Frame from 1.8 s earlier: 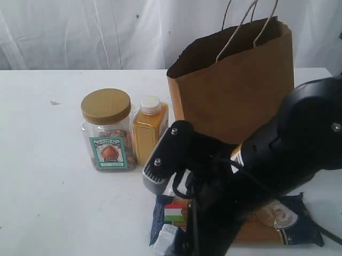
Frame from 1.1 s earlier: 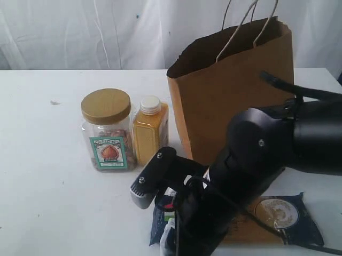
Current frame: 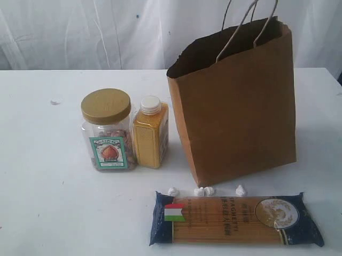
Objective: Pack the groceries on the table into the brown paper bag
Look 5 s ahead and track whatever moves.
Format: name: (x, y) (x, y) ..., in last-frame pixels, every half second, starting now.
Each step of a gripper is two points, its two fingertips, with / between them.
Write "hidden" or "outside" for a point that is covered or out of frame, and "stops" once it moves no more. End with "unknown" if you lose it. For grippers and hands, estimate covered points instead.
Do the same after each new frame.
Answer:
blue and white carton: hidden hidden hidden (274, 14) (280, 39) hidden hidden hidden hidden hidden hidden
brown paper bag: (236, 101) (236, 101) (236, 101) (236, 101) (241, 102) (248, 104) (251, 105) stops
robot's right gripper: outside outside outside outside (268, 32)/(300, 31) (290, 50)/(329, 42) (297, 44)/(337, 35) outside outside (297, 178)/(297, 178) outside

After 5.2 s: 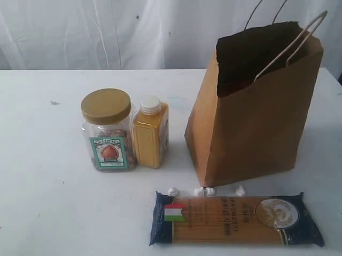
robot's left gripper: outside outside outside outside outside outside outside outside (127, 7)/(129, 8) (160, 54)/(200, 73) (145, 57)/(182, 63)

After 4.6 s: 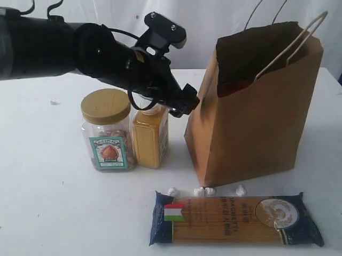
yellow grain bottle with white cap: (151, 133) (149, 133) (148, 133) (156, 122) (179, 95) (201, 67) (226, 59) (252, 55) (254, 70) (240, 95) (239, 96)
clear nut jar with gold lid: (108, 131) (103, 134) (97, 138) (93, 140) stops
brown paper bag: (252, 105) (252, 105) (252, 105) (253, 105) (253, 105) (254, 105) (253, 105) (252, 105) (249, 104) (244, 103) (242, 102)
robot's left gripper: (161, 49)/(201, 68) (146, 62)/(183, 69) (141, 91)/(175, 103) (143, 98)/(167, 106) (139, 76)/(164, 84) (170, 13)/(205, 23) outside outside outside/(273, 31) outside/(276, 25) outside

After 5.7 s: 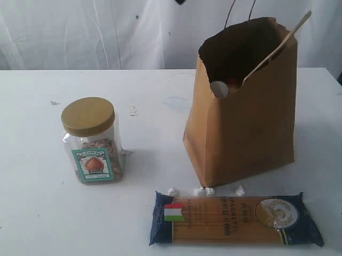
clear nut jar with gold lid: (92, 140) (92, 140) (92, 140) (92, 140) (93, 140) (94, 140) (94, 140) (100, 145) (104, 149) (108, 155) (113, 163)
robot's left gripper: outside outside (27, 96)/(29, 98) outside (52, 120)/(54, 120) (67, 112)/(68, 112) (11, 130)/(13, 130) (97, 126)/(98, 126) (73, 95)/(74, 95) (92, 139)/(92, 139) (76, 172)/(77, 173)

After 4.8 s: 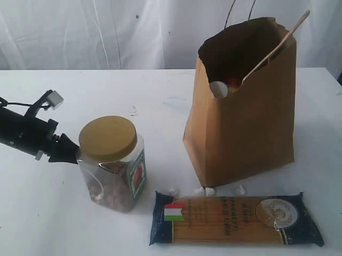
clear nut jar with gold lid: (112, 162) (114, 165) (128, 167) (143, 171) stops
spaghetti packet: (235, 220) (235, 220) (239, 220) (252, 220) stops
robot's left gripper: (84, 162)/(85, 163) (69, 166)/(70, 167) (97, 179)/(98, 180) (104, 184)/(105, 186) (73, 156)/(74, 157) (64, 159)/(66, 160) (20, 154)/(22, 153) (35, 80)/(38, 81) (90, 163)/(92, 165) (66, 155)/(108, 186) (104, 155)/(136, 201)

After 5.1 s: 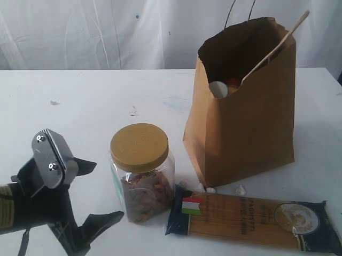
clear nut jar with gold lid: (143, 171) (143, 171) (143, 170) (142, 168) (131, 161) (119, 157) (108, 151) (102, 115) hidden (260, 15) (262, 24)
robot's left gripper: (110, 160)/(140, 209) (118, 157)/(148, 202) (135, 151)/(162, 196) (134, 151)/(159, 190) (122, 154)/(152, 180) (115, 160)/(148, 172) (91, 143)/(129, 156) (76, 100)/(116, 109) outside outside outside/(289, 28)

